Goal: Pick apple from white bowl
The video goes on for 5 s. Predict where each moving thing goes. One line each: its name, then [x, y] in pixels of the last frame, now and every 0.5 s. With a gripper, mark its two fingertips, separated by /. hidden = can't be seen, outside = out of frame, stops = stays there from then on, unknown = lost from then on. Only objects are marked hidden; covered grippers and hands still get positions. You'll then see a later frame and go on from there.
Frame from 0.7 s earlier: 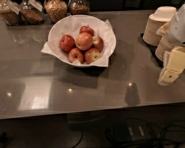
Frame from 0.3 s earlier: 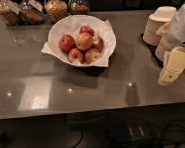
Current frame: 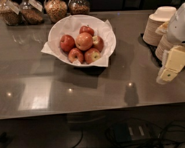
robot gripper with yellow fingers: [161, 82]/[157, 32] [145, 71]/[148, 24] [128, 63]/[135, 22] [110, 55]/[120, 21] [92, 47]/[106, 20] [90, 48]/[105, 21] [88, 49]/[104, 22] [80, 49]/[98, 26] [76, 47]/[91, 29] [75, 48]/[91, 30] [76, 49]/[90, 31]

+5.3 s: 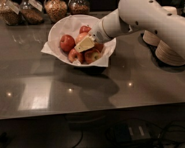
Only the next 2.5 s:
light red apple: [84, 41] [84, 41] [84, 40] [84, 39] [84, 37] [84, 36]
robot gripper with yellow fingers: [77, 50]/[89, 33] [77, 49]/[88, 34] [78, 48]/[88, 34] [78, 47]/[88, 32] stops

